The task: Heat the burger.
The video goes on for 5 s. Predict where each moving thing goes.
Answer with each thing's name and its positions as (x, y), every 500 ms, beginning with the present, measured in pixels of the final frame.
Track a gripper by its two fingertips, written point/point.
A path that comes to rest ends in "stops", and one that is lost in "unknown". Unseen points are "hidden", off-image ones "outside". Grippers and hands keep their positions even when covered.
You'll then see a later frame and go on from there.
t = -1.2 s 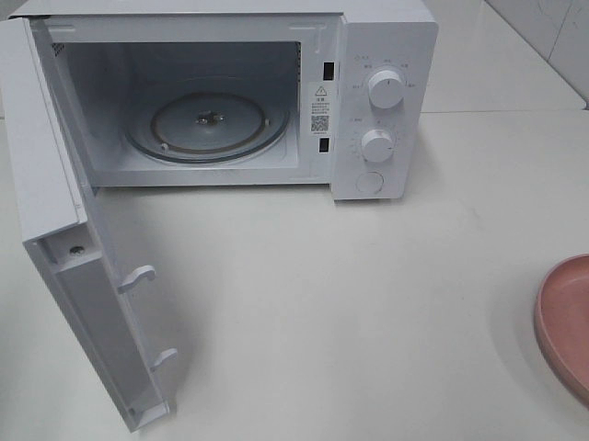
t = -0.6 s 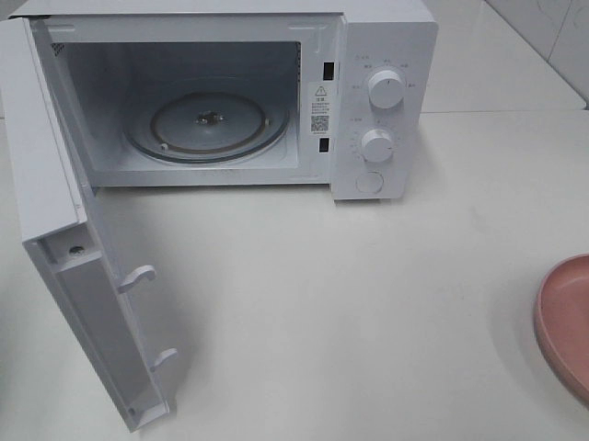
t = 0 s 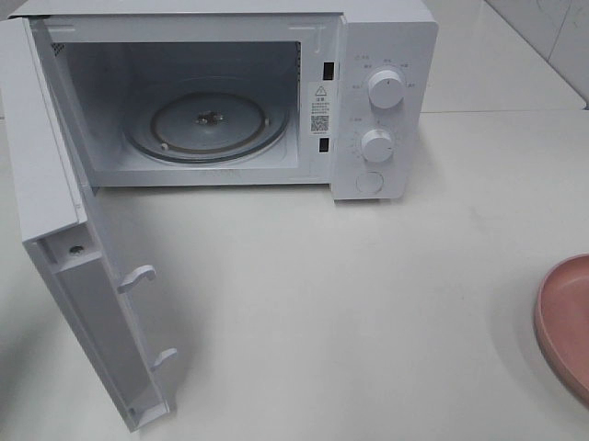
white microwave door: (76, 216) (76, 216) (156, 163) (183, 126) (186, 113) stops
black robot gripper: outside (22, 190)/(11, 142) (100, 156)/(87, 116) (182, 117)/(160, 87) (257, 110)/(233, 79) (281, 139)/(258, 113) (248, 203)/(229, 197) (175, 261)/(89, 240) outside outside outside

